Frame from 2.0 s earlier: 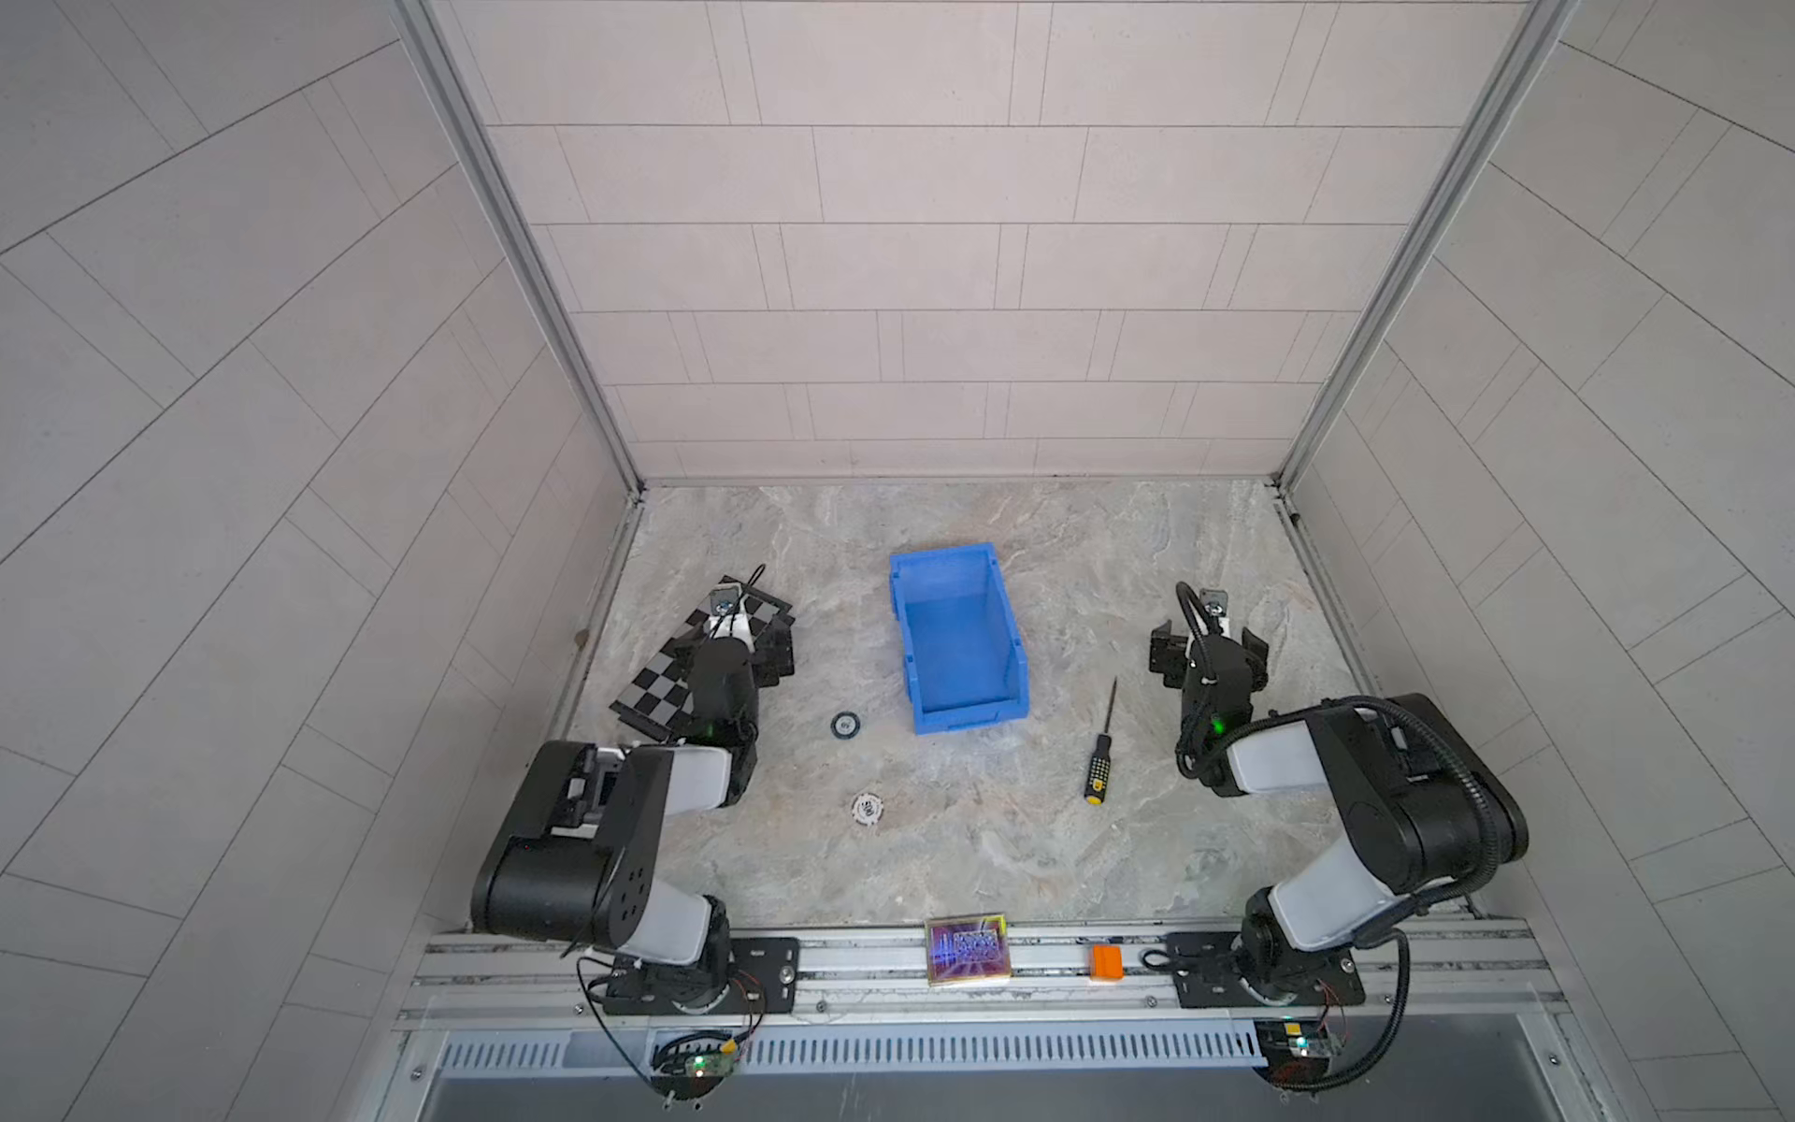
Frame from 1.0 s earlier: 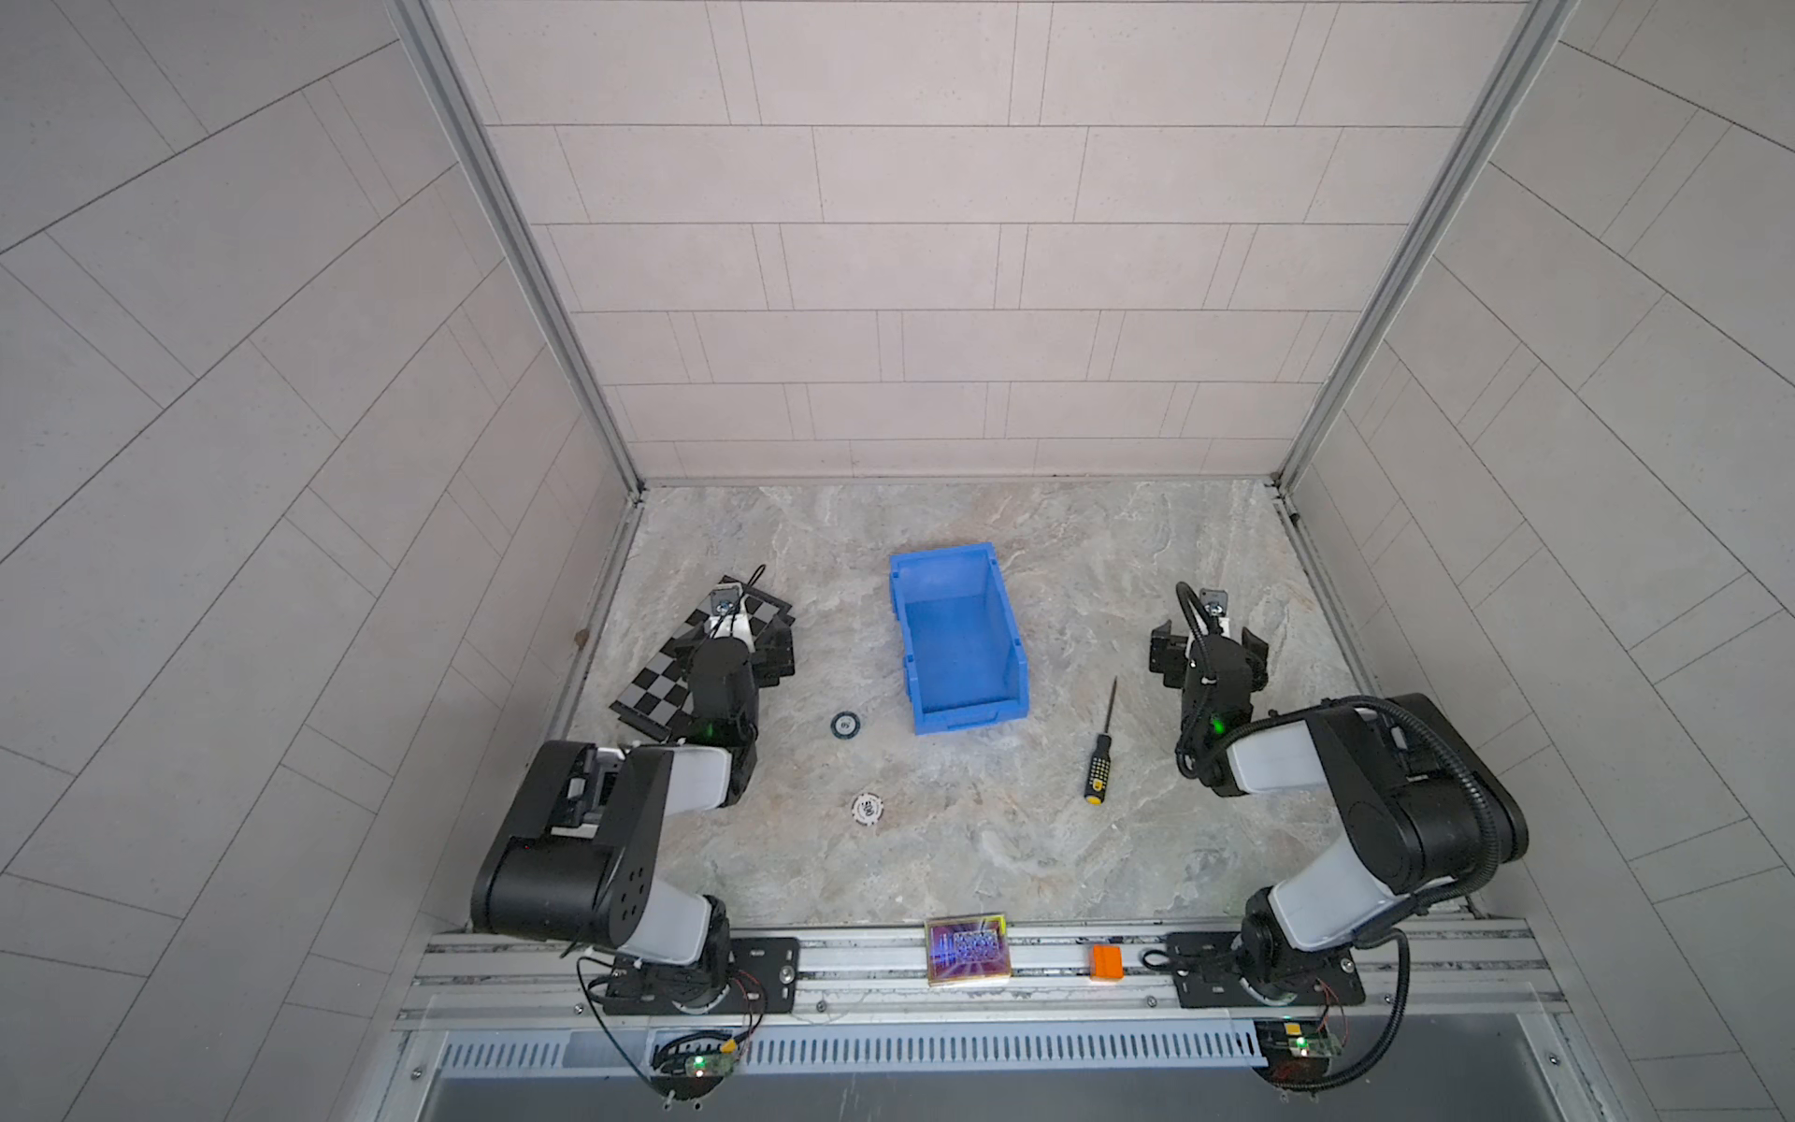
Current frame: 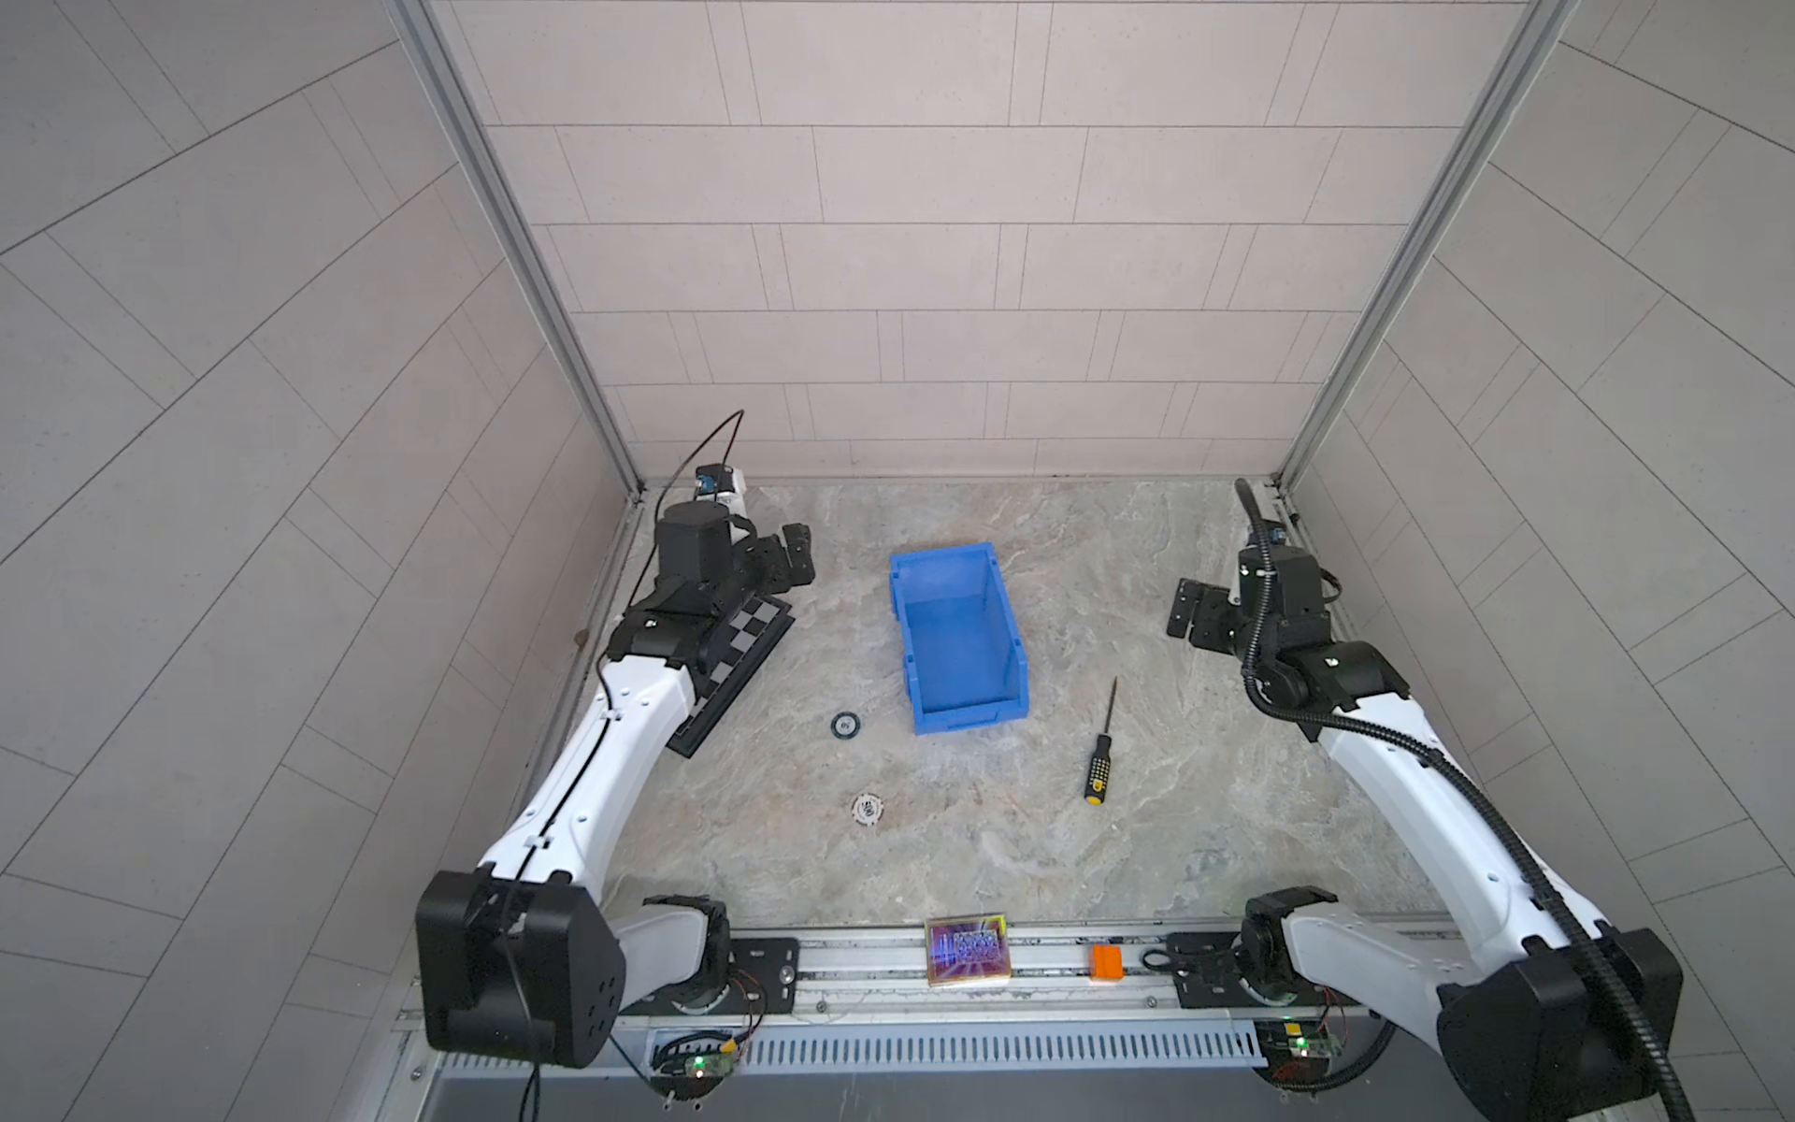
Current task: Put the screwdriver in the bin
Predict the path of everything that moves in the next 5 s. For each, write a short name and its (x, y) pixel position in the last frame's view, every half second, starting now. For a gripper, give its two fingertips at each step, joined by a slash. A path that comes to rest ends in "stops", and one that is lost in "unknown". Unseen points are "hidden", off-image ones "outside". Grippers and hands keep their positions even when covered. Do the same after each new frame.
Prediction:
black and yellow screwdriver: (1102, 749) (1102, 749) (1102, 749) (1102, 749) (1102, 749) (1103, 749) (1105, 749) (1099, 731) (1058, 649) (980, 614) (960, 636)
right gripper: (1186, 589)/(1273, 600) (1099, 707)/(1175, 710) (1097, 741)/(1161, 738) (1080, 755)/(1139, 755) (1080, 762)/(1134, 762) (1084, 764)/(1128, 764) (1091, 766)/(1116, 766) (1086, 748)/(1111, 748) (1047, 666)/(1070, 666) (969, 631)/(994, 631) (949, 652)/(974, 652)

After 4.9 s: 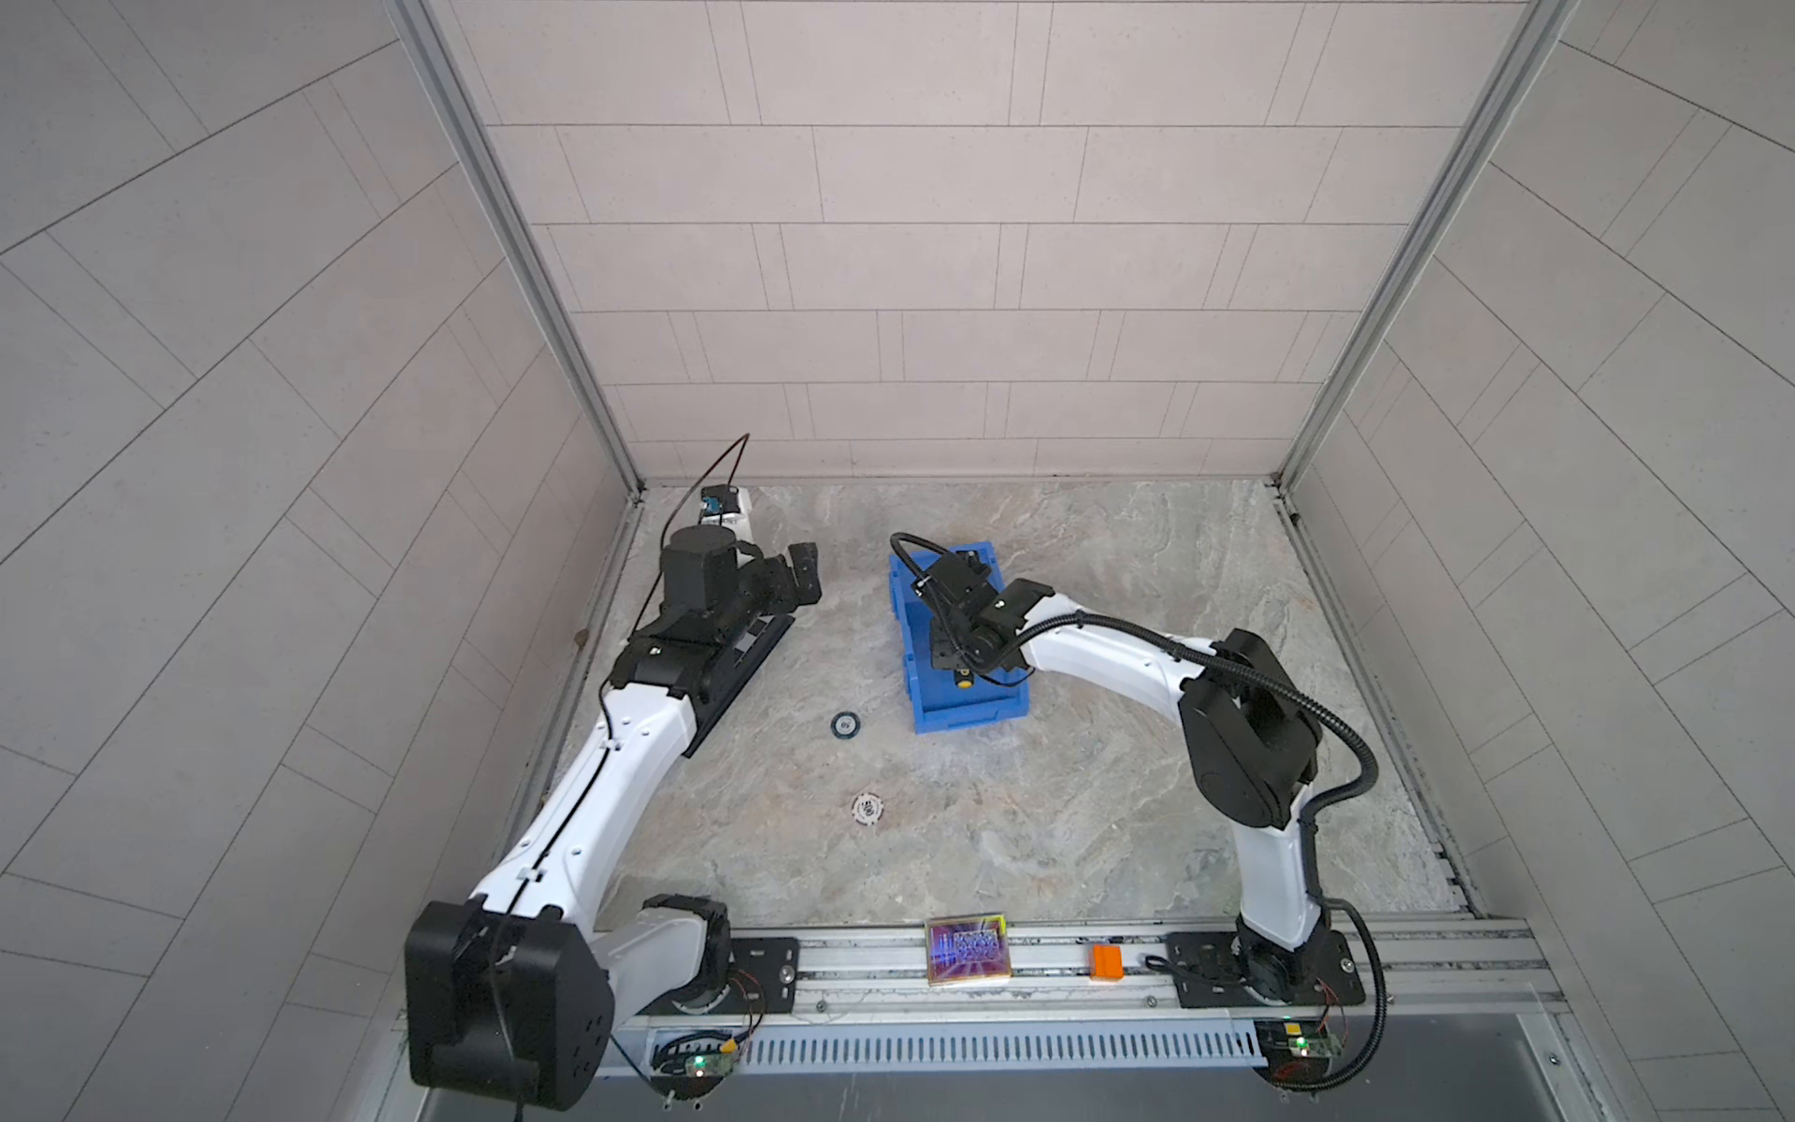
left gripper: (718, 555)/(805, 547) (718, 555)/(805, 547) (718, 555)/(805, 547) (718, 555)/(805, 547) (718, 555)/(805, 547) (728, 561)/(818, 555) (727, 571)/(819, 565) (685, 586)/(780, 573) (690, 616)/(783, 609) (677, 629)/(769, 626) (684, 631)/(777, 631)
right gripper: (951, 651)/(976, 651) (942, 659)/(965, 659) (942, 667)/(968, 667) (929, 665)/(978, 665) (952, 607)/(1013, 605) (1066, 572)/(1141, 574) (1158, 592)/(1241, 597) (1167, 599)/(1256, 605) (1181, 639)/(1283, 642) (1161, 643)/(1253, 641) (1158, 636)/(1243, 640)

